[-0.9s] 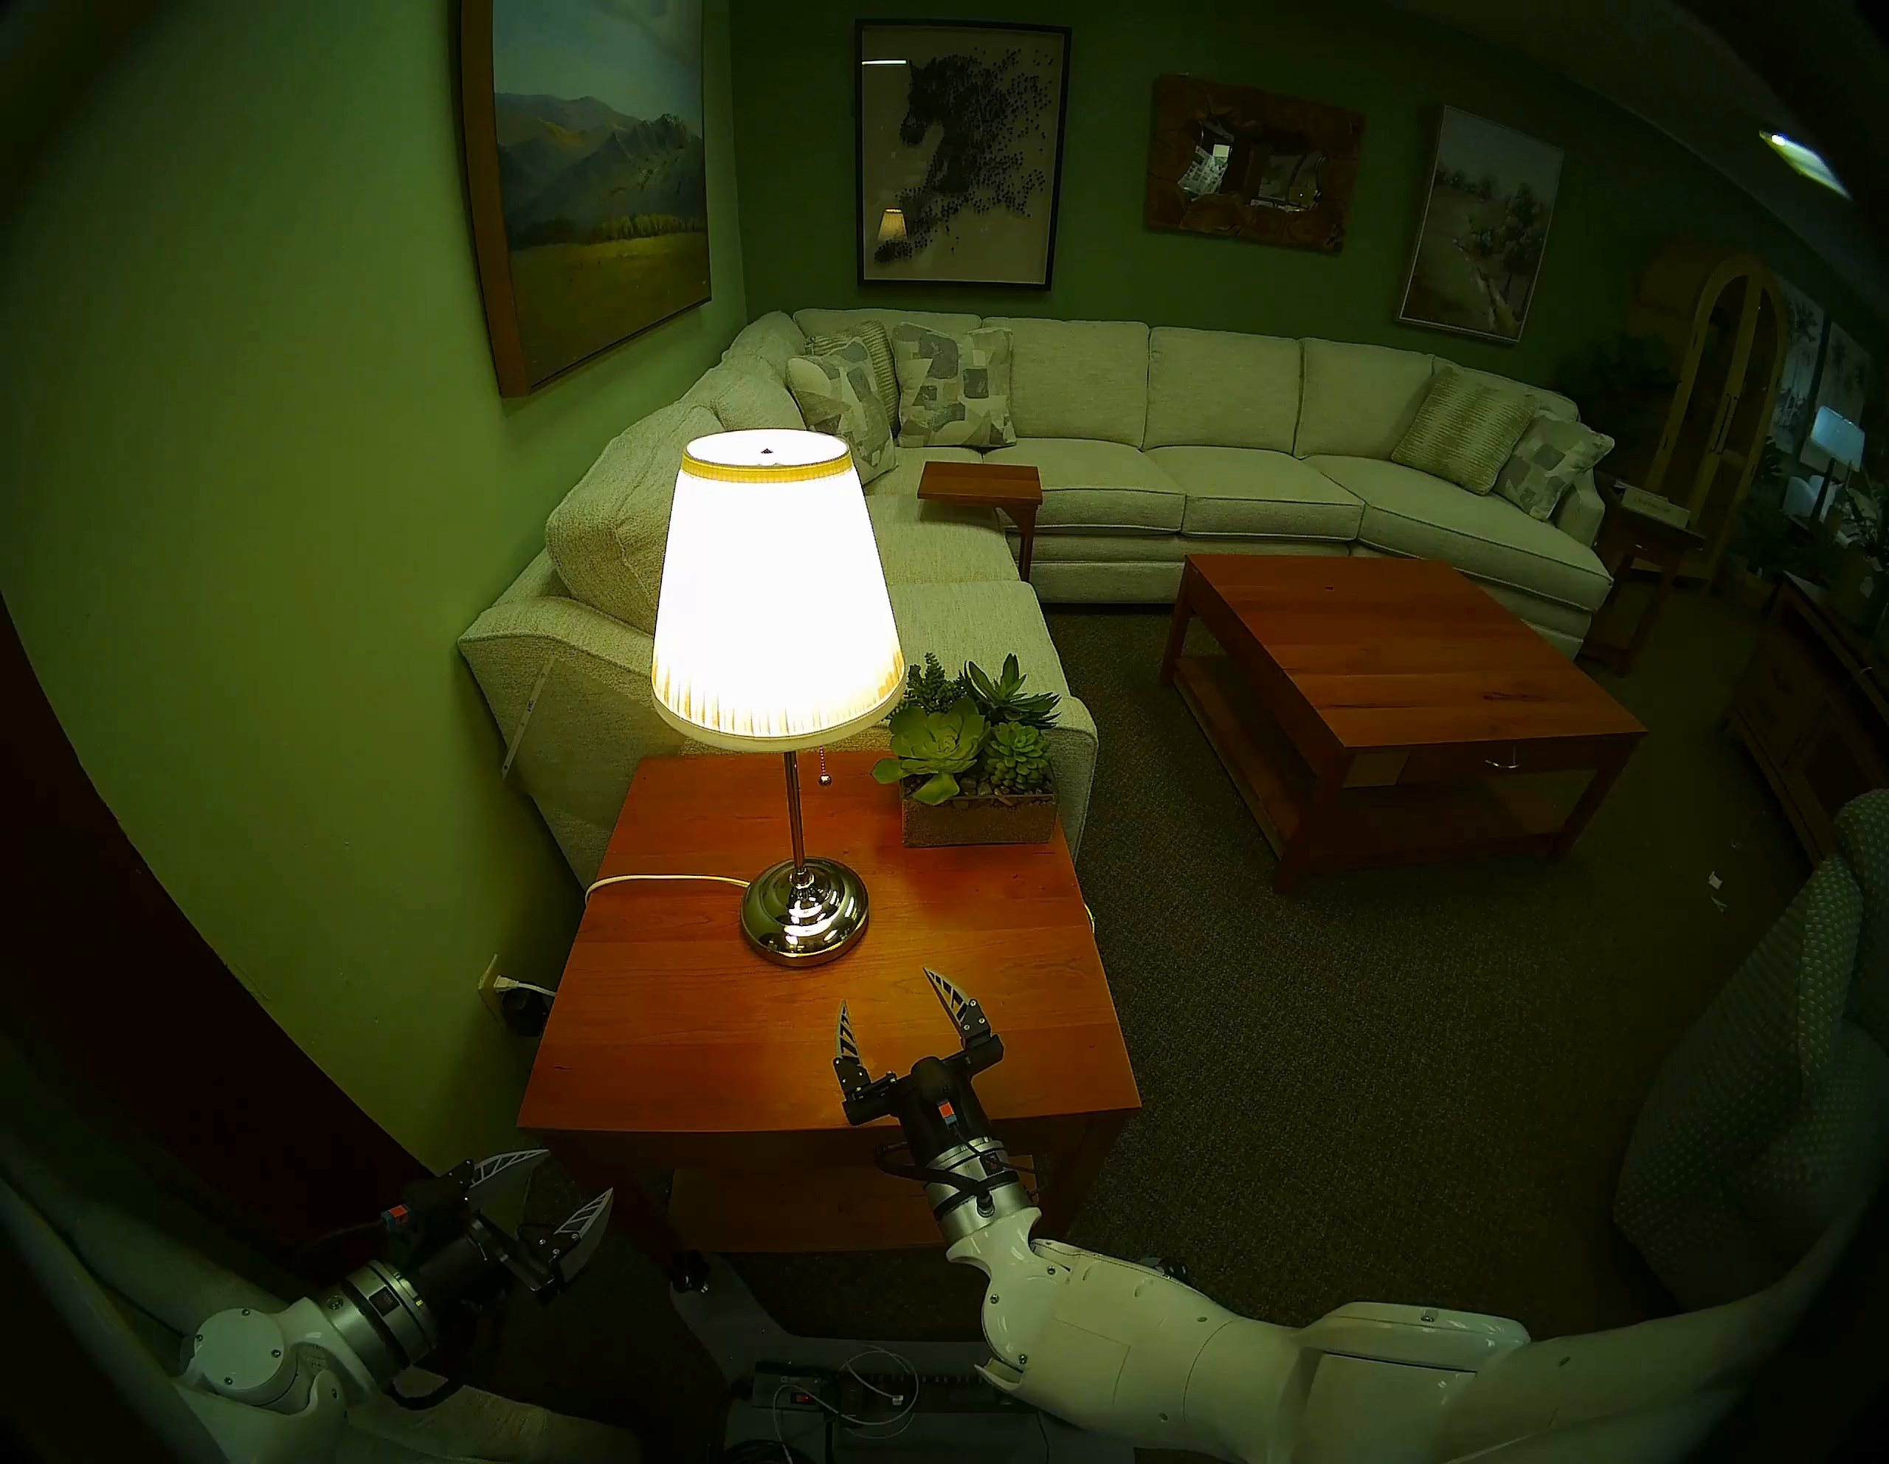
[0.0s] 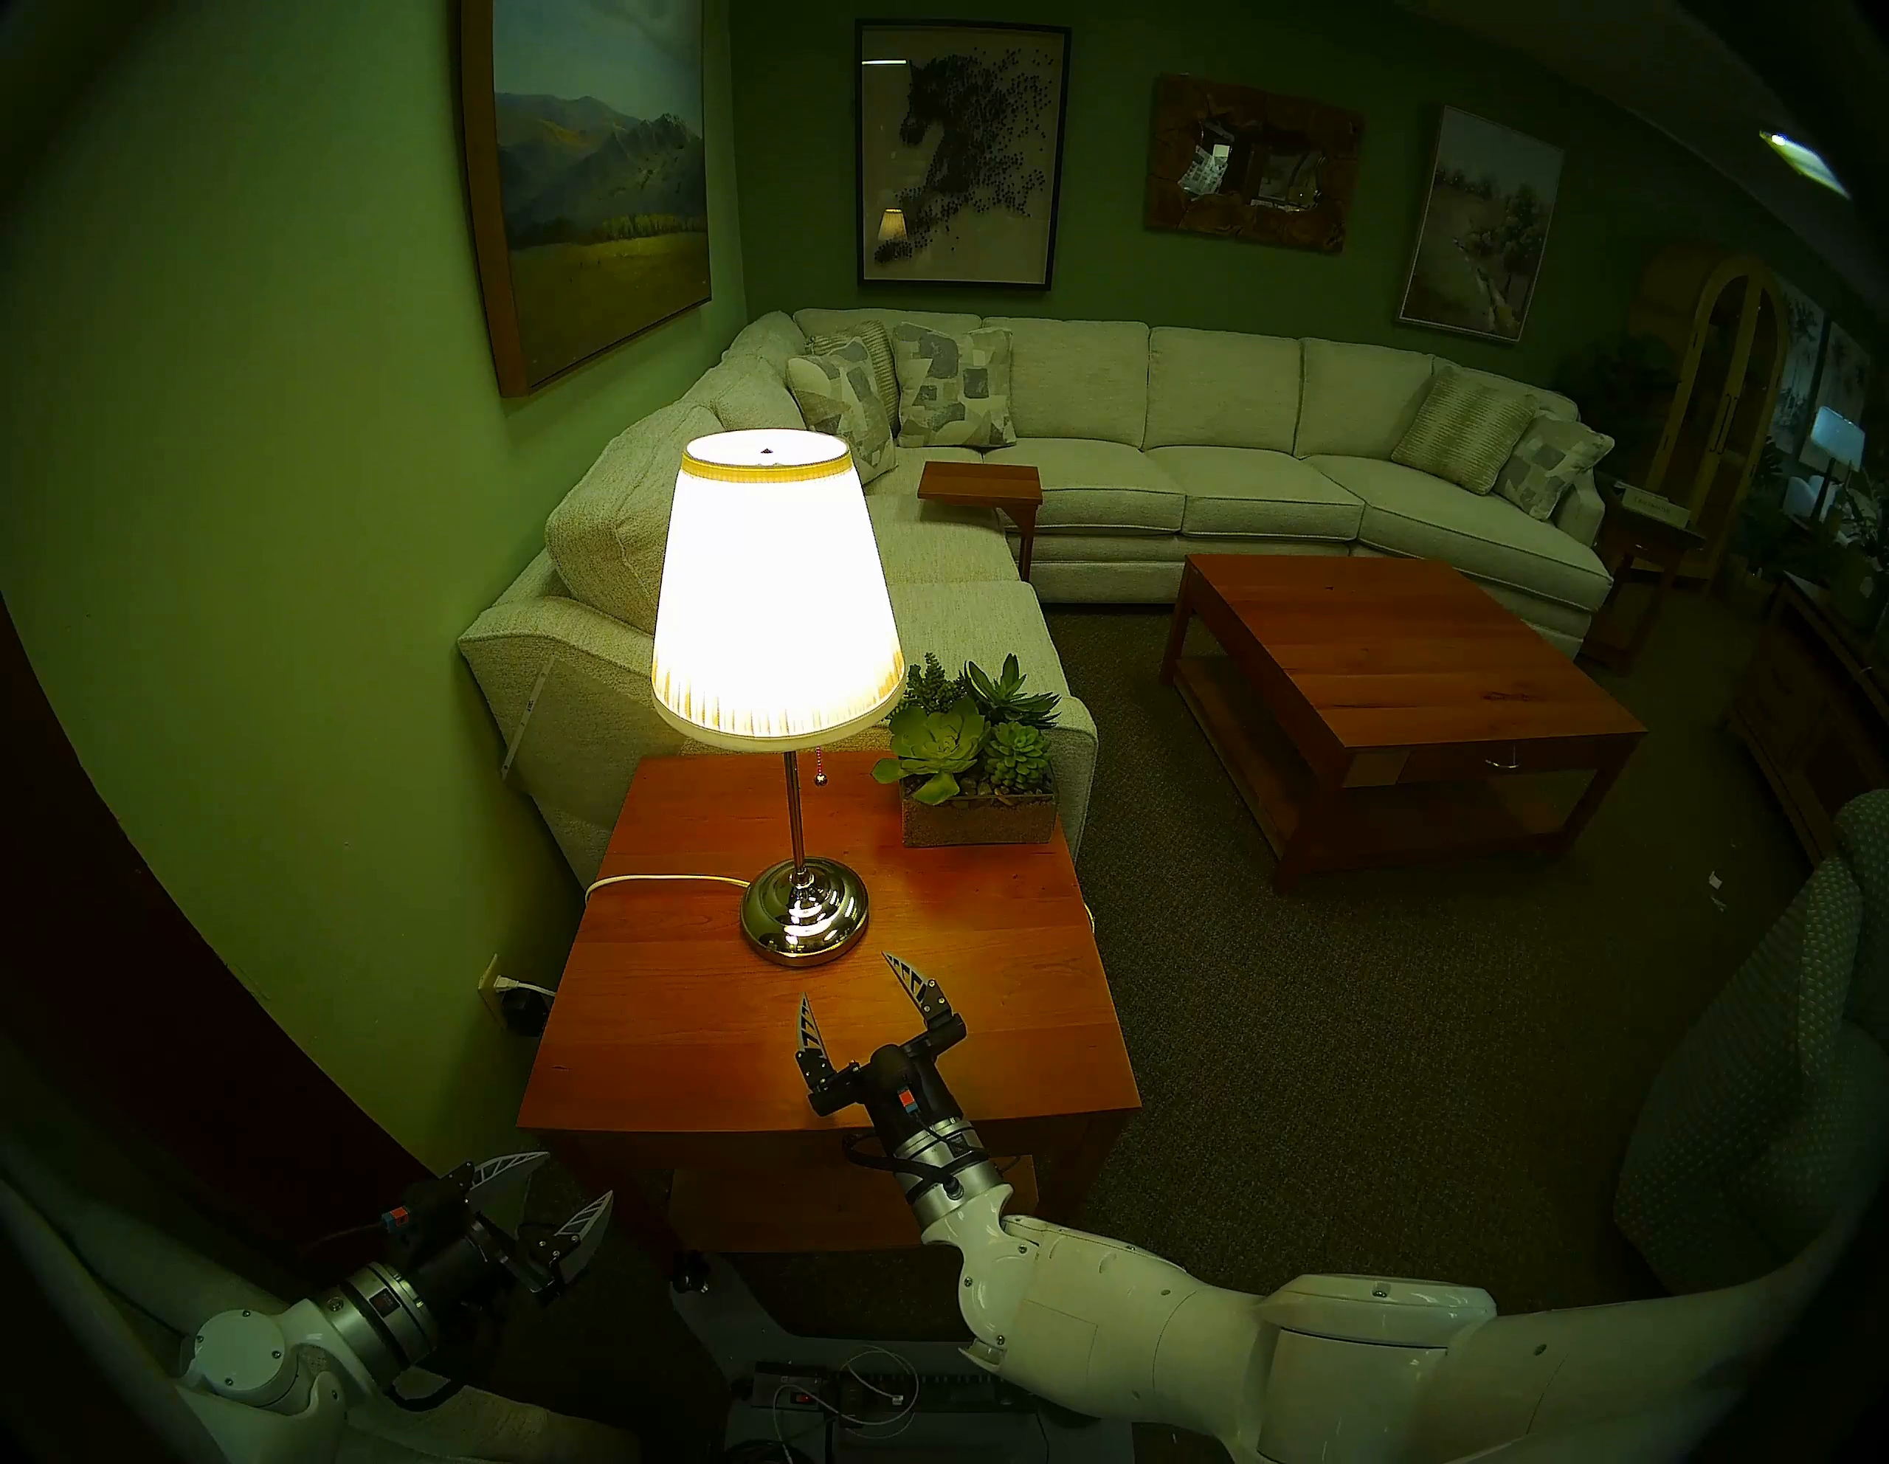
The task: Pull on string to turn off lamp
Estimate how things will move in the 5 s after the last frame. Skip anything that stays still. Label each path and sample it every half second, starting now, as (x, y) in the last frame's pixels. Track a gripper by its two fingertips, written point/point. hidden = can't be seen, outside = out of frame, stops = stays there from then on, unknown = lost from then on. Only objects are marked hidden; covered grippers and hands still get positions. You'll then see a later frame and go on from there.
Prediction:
robot's right gripper: (898, 995)/(822, 1036) (892, 880)/(810, 913) (886, 829)/(804, 856) (886, 796)/(804, 822) (877, 771)/(794, 797) (883, 768)/(801, 793) (897, 767)/(816, 791) (897, 753)/(818, 778) (887, 748)/(812, 775) (823, 752)/(816, 755) (830, 808)/(828, 809)

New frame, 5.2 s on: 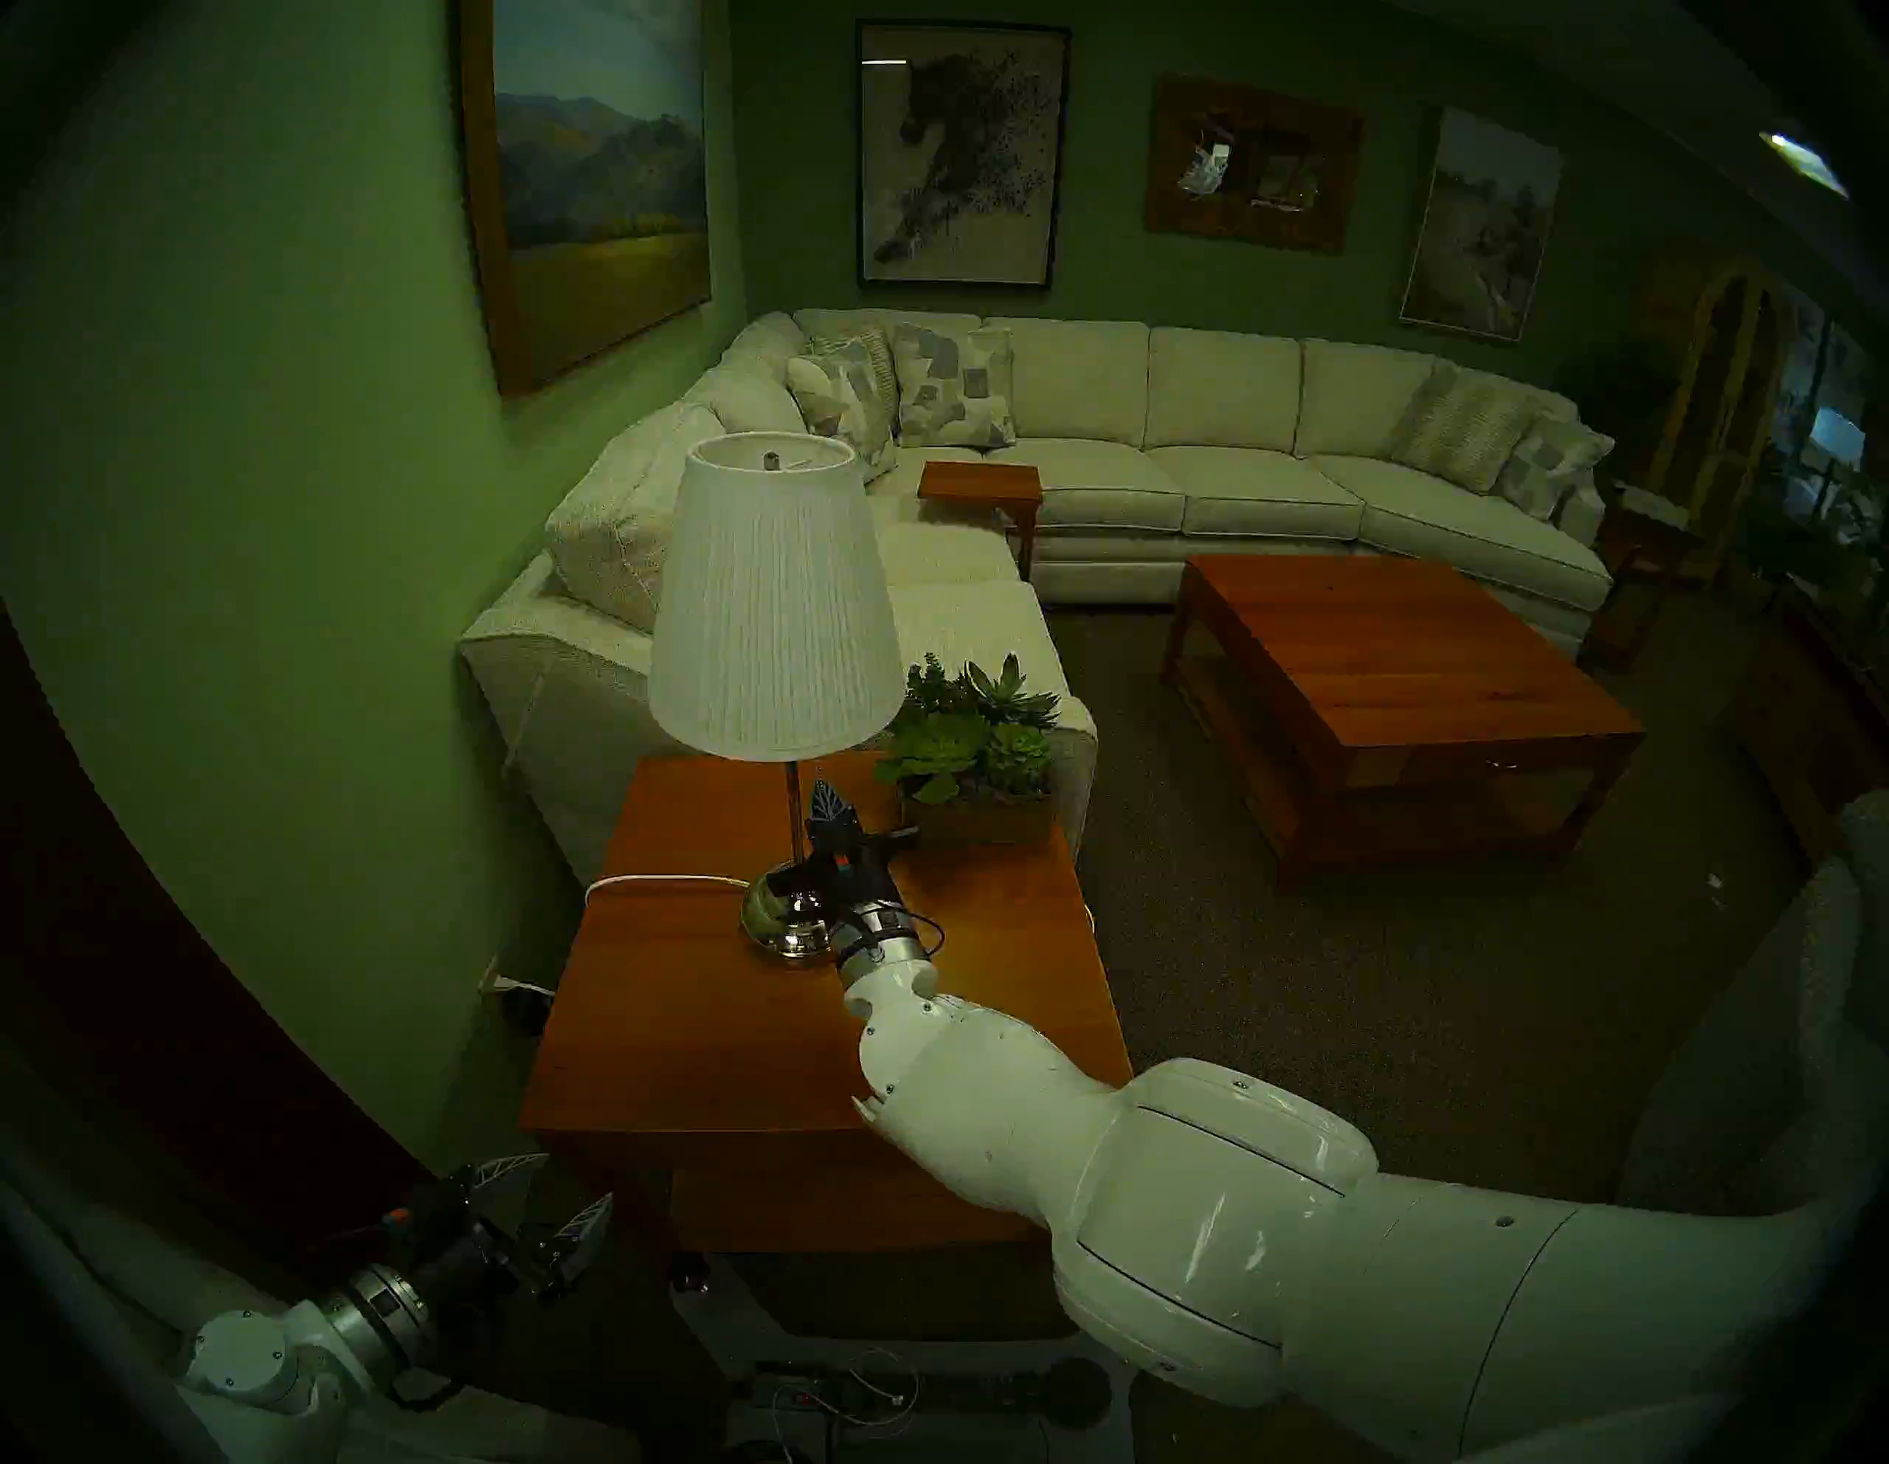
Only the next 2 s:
robot's right gripper: (825, 818)/(823, 819) (820, 809)/(819, 809) (815, 771)/(812, 772) (820, 823)/(737, 857) (801, 932)/(718, 979)

